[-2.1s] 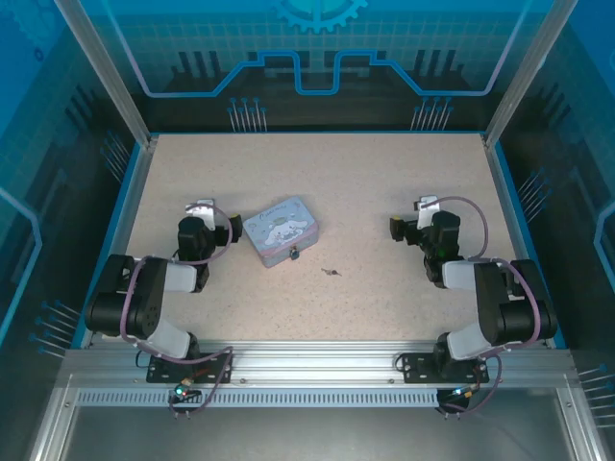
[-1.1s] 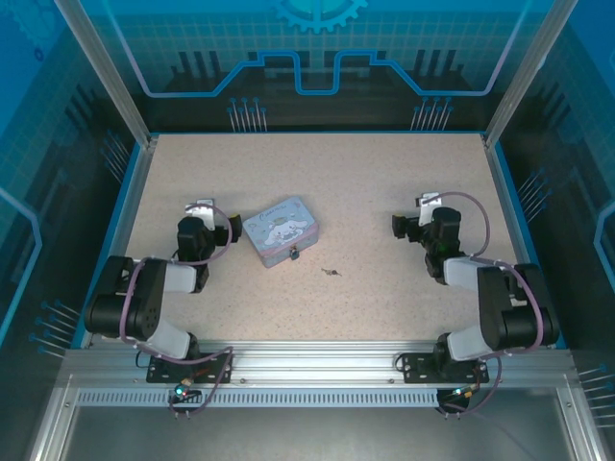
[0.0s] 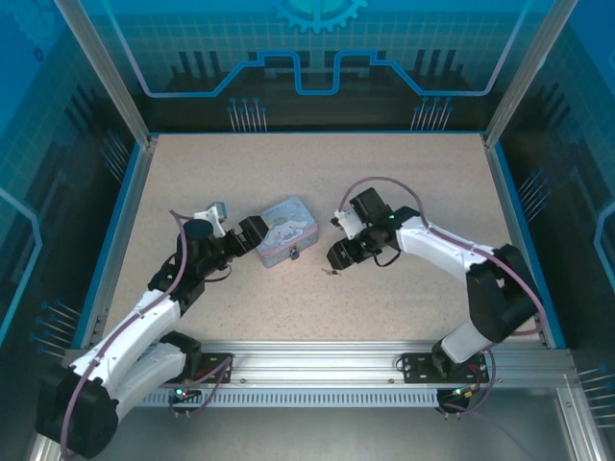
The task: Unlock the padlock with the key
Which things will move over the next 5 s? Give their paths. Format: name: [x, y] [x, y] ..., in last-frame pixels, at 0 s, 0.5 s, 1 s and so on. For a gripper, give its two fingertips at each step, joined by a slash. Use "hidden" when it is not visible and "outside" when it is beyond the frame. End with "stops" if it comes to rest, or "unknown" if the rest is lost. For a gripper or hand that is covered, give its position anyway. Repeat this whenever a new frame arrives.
small keys on a ring: [331, 272] [331, 272] [331, 272] [330, 272] [330, 273] [330, 275] [330, 275] [330, 275] [330, 275] [331, 275] [326, 258]
robot's right gripper: [332, 262]/[346, 255] [325, 270]/[336, 264] [323, 273]/[332, 268] [326, 274]/[332, 270] [328, 271]/[328, 270] [331, 256]/[331, 255] [324, 273]/[332, 268] [323, 275]/[331, 269] [324, 277]/[330, 272] [327, 274]/[328, 273] [331, 263]/[331, 263]

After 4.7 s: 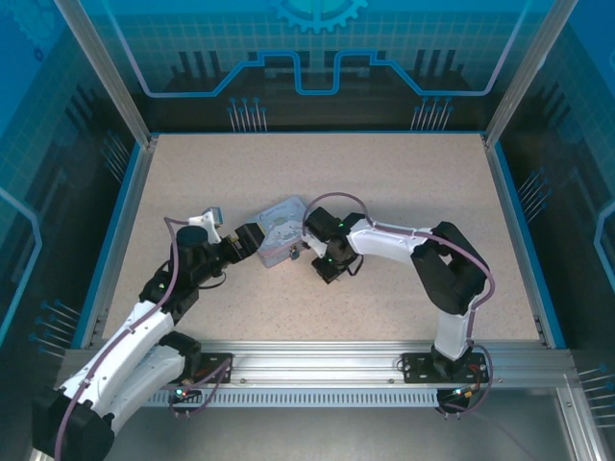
small keys on a ring: [331, 276] [323, 246] [319, 229] stops
robot's left gripper: [240, 240]/[261, 229] [263, 230]/[276, 226] [307, 222]/[314, 224] [315, 222]/[320, 224] [319, 222]/[319, 222] [318, 219]/[319, 219] [318, 218]/[319, 218] [315, 214]/[315, 214] [315, 214]/[315, 214] [315, 214]/[315, 214] [300, 209]/[310, 214]
robot's right gripper: [327, 274]/[327, 274] [332, 247]/[332, 247] [322, 225]/[322, 225] [323, 229]/[323, 229] [322, 229]/[322, 229] [324, 228]/[326, 221] [319, 229]/[320, 223] [319, 228]/[319, 226] [318, 227]/[318, 224] [318, 226]/[318, 224] [320, 229]/[320, 229]

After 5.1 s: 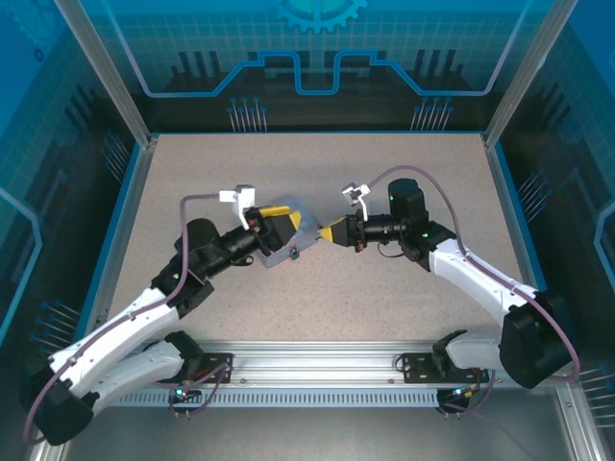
small keys on a ring: [318, 232] [326, 246] [321, 254] [318, 259] [317, 255] [323, 254] [324, 252] stops
robot's left gripper: [290, 210]/[300, 214] [283, 260]/[297, 259] [289, 252]/[303, 249] [311, 242]/[321, 241] [317, 241]/[318, 241] [319, 243]/[319, 243] [321, 240]/[321, 240] stops
robot's right gripper: [322, 232]/[322, 232] [328, 246]/[328, 246] [327, 253]/[327, 253] [320, 260]/[320, 260] [320, 252]/[320, 252] [331, 249]/[333, 243] [328, 255]/[330, 245] [320, 257]/[322, 248] [320, 251]/[321, 247] [322, 250]/[323, 247] [324, 247]/[324, 246]

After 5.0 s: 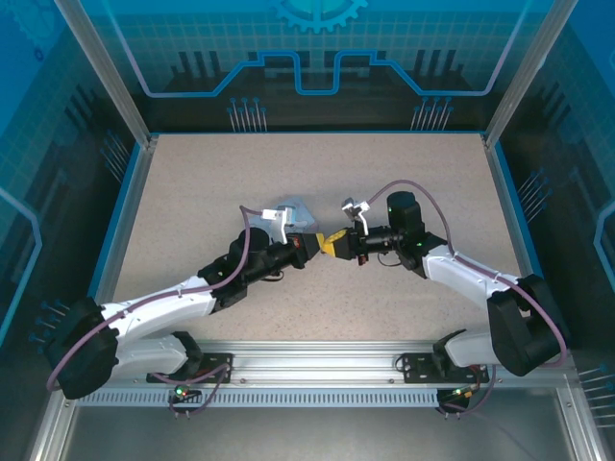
light blue tin box: [281, 231] [281, 231] [281, 231] [281, 231] [281, 228] [281, 224] [281, 223] stops
small keys on a ring: [322, 249] [324, 249] [327, 250] [328, 249] [327, 246] [326, 244] [308, 231] [299, 227] [299, 222] stops
robot's left gripper: [322, 237]/[322, 237] [319, 236]/[325, 237] [289, 242]/[302, 241] [275, 264]/[295, 257] [267, 252]/[287, 242] [273, 249]/[292, 241] [272, 255]/[291, 246] [272, 255]/[290, 246] [277, 255]/[295, 247] [281, 248]/[300, 242] [286, 245]/[301, 240]
robot's right gripper: [324, 247]/[324, 246] [324, 247]/[324, 247] [330, 251]/[330, 251] [332, 250]/[332, 250] [333, 251]/[333, 251] [331, 245]/[331, 245] [311, 232]/[311, 232] [299, 227]/[299, 227] [300, 220]/[300, 220] stops

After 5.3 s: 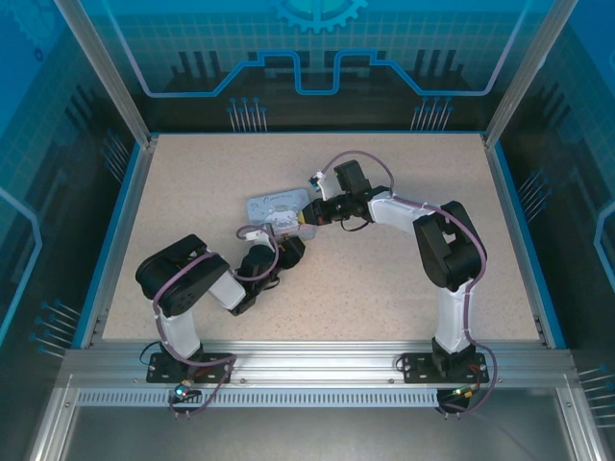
light blue tin box: [281, 218] [282, 218] [283, 217] [283, 217] [283, 217] [286, 217] [292, 220] [298, 221] [302, 222] stops
small padlock: hidden hidden hidden hidden hidden [302, 238] [307, 241] [312, 243] stops
small keys on a ring: [300, 220] [300, 220] [300, 220] [300, 220] [300, 220] [307, 210] [325, 219] [332, 241] [332, 256] [327, 256] [325, 254]
robot's left gripper: [288, 245]/[300, 240] [290, 244]/[300, 238] [292, 242]/[297, 239] [291, 244]/[297, 240] [293, 244]/[296, 242] [296, 243]/[296, 242] [304, 243]/[304, 243] [307, 245]/[308, 244] [312, 244]/[312, 243] stops
robot's right gripper: [301, 219]/[301, 219] [301, 219]/[301, 219] [301, 219]/[301, 219] [301, 219]/[301, 219] [301, 219]/[301, 219] [306, 214]/[306, 214] [330, 211]/[330, 211] [338, 256]/[338, 256] [334, 260]/[334, 260] [330, 258]/[330, 258] [329, 255]/[329, 255]

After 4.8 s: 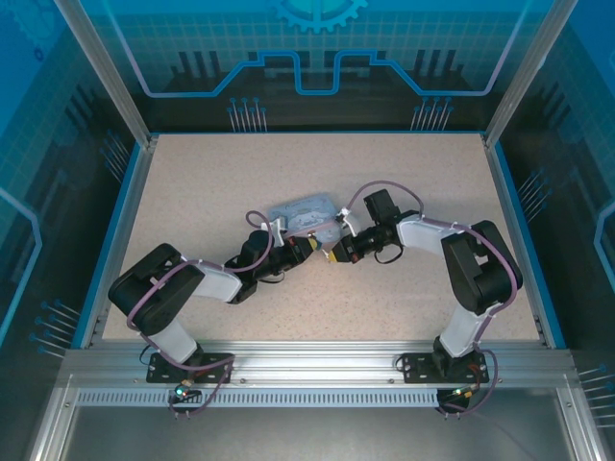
robot's right gripper: [330, 257]/[330, 257] [328, 255]/[328, 255] [328, 255]/[328, 255] [330, 249]/[330, 249] [331, 247]/[331, 247] [335, 244]/[335, 244] [338, 250]/[338, 250] [333, 250]/[333, 250] [331, 247]/[331, 247] stops

